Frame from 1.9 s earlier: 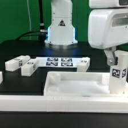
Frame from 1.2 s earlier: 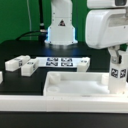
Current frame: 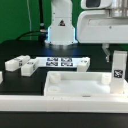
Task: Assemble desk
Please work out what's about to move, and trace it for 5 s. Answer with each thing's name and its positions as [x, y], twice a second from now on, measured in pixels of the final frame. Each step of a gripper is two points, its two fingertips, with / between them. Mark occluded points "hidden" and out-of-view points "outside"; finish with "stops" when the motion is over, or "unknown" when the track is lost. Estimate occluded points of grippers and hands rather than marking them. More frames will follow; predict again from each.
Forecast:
white tagged table leg: [119, 74] [119, 74] [119, 74] [119, 74] [119, 74] [119, 74] [119, 74] [119, 74] [119, 74] [117, 74] [114, 74]
white tabletop: [86, 86] [86, 87] [86, 87] [86, 87] [86, 87] [86, 87] [86, 87] [86, 87] [86, 87] [85, 86] [83, 85]
gripper: [114, 61]/[126, 62] [113, 61]/[124, 63] [108, 60]/outside [108, 61]/outside [109, 62]/outside [111, 64]/outside [113, 65]/outside [118, 64]/[125, 62] [116, 63]/[126, 62] [114, 63]/[126, 63] [106, 62]/[119, 64]

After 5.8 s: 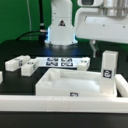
gripper: [99, 59]/[126, 63] [95, 43]/[120, 44] [95, 43]/[120, 45] [86, 45]/[109, 46] [83, 47]/[106, 48] [74, 56]/[95, 58] [72, 56]/[92, 58] [69, 59]/[88, 61] [69, 59]/[88, 61] [71, 60]/[89, 63] [74, 61]/[92, 64]

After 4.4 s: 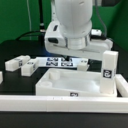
white tagged table leg: [83, 65] [83, 65] [83, 65] [83, 65] [83, 65] [83, 65] [81, 61] [78, 54] [78, 52] [77, 51] [76, 52]
gripper: [69, 60]/[88, 63] [74, 61]/[93, 64] [74, 61]/[92, 64] [72, 63]/[90, 66] [73, 66]/[90, 69] [78, 67]/[86, 68] [76, 60]/[84, 61] [74, 55]/[83, 56] [72, 49]/[81, 50] [71, 46]/[81, 45] [69, 39]/[80, 38]

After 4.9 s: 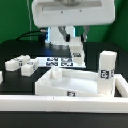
white tagged table leg: [77, 51] [73, 54] [67, 56] [63, 54] [48, 55] [45, 56] [50, 59] [50, 59] [48, 58] [47, 57] [46, 58]
gripper: [70, 42]/[81, 41] [66, 39]/[78, 38] [60, 37]/[72, 37] [56, 35]/[68, 34] [37, 35]/[49, 35] [34, 36]/[46, 37] [46, 38]/[58, 39] [46, 39]/[57, 40] [44, 39]/[55, 39] [42, 36]/[54, 37] [42, 38]/[53, 39]

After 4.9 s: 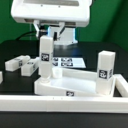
white tagged table leg: [105, 74] [103, 74] [102, 73] stops
white tagged table leg: [46, 58] [46, 59] [45, 61] [44, 62] [43, 63] stops
gripper: [42, 38]/[53, 39] [42, 40]/[53, 41] [42, 43]/[53, 44] [41, 45]/[53, 46] [35, 45]/[59, 47] [29, 37]/[54, 39] [33, 43]/[57, 44] [34, 45]/[59, 44] [33, 50]/[57, 50] [34, 52]/[51, 52] [37, 52]/[48, 52]

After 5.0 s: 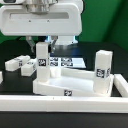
white tagged table leg: [103, 73] [104, 73] [106, 72] [108, 70] [111, 69] [112, 68] [112, 68] [112, 68] [112, 67] [113, 67] [113, 66]
white tabletop: [75, 82] [77, 82] [77, 82] [79, 82] [81, 82] [82, 82] [82, 82] [82, 82] [82, 81] [83, 81] [83, 81]
white tagged table leg: [43, 63] [44, 63] [46, 63] [49, 64] [51, 64] [53, 64] [53, 64] [53, 64] [53, 64] [54, 64] [55, 64]
gripper: [37, 52]/[48, 52] [39, 52]/[48, 53] [42, 52]/[48, 53] [48, 52]/[49, 54] [52, 52]/[51, 55] [48, 51]/[56, 56] [45, 52]/[60, 55] [40, 52]/[63, 53] [46, 53]/[57, 53] [46, 53]/[57, 53] [48, 52]/[56, 54]

